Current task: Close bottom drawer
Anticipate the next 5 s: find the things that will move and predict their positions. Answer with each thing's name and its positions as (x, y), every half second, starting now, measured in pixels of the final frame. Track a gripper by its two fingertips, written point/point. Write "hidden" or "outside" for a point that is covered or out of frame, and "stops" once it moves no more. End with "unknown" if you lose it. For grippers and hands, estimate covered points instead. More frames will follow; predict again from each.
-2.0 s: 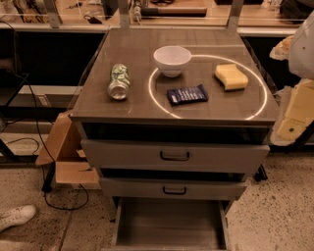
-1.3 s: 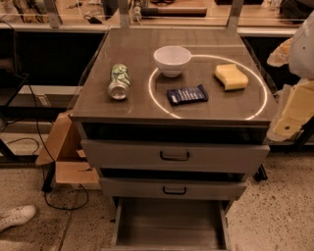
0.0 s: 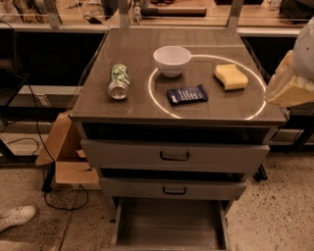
robot gripper: (266, 91)/(265, 100) (254, 126)/(252, 135) (241, 162)/(239, 171) (233, 188)/(231, 196) (234, 195)/(232, 203) (225, 219)/(224, 225) (214, 227)/(213, 233) (213, 233)/(213, 238) (214, 248)/(213, 249) outside outside

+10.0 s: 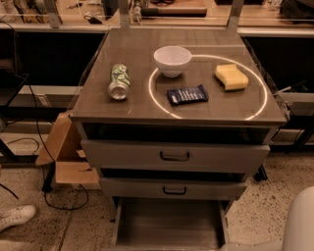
robot gripper: outside outside outside (185, 249)/(186, 249) (184, 249)/(184, 249) (177, 249)/(181, 249) (171, 249)/(178, 249) (172, 249)/(178, 249) (178, 249)/(180, 249) (180, 249)/(182, 249) (183, 249)/(184, 249)

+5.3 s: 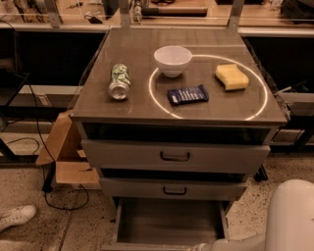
grey drawer with black handle: (170, 225) (170, 225) (170, 224) (170, 223) (170, 221) (170, 220) (170, 218) (170, 216) (170, 214) (170, 212) (170, 211)
robot gripper: (184, 249)/(185, 249) (184, 249)/(185, 249) (183, 249)/(184, 249) (181, 248)/(181, 249) (176, 246)/(176, 249) (173, 243)/(173, 248) (171, 238)/(170, 243) (168, 233)/(167, 238) (165, 230)/(165, 235) (164, 227)/(163, 232) (164, 226)/(163, 231)

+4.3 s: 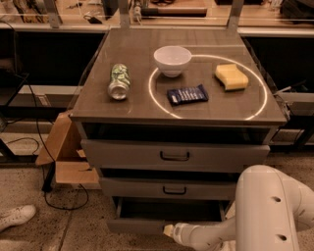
grey drawer with black handle: (170, 212) (170, 211) (170, 209) (170, 207) (170, 205) stops
robot gripper: (164, 228)/(163, 232) (164, 226)/(163, 231) (162, 222)/(161, 226) (160, 215)/(159, 220) (157, 208)/(156, 213) (156, 207)/(155, 212) (156, 207)/(155, 211) (167, 218)/(165, 223) (172, 221)/(171, 226) (175, 219)/(174, 224) (179, 216)/(177, 221)

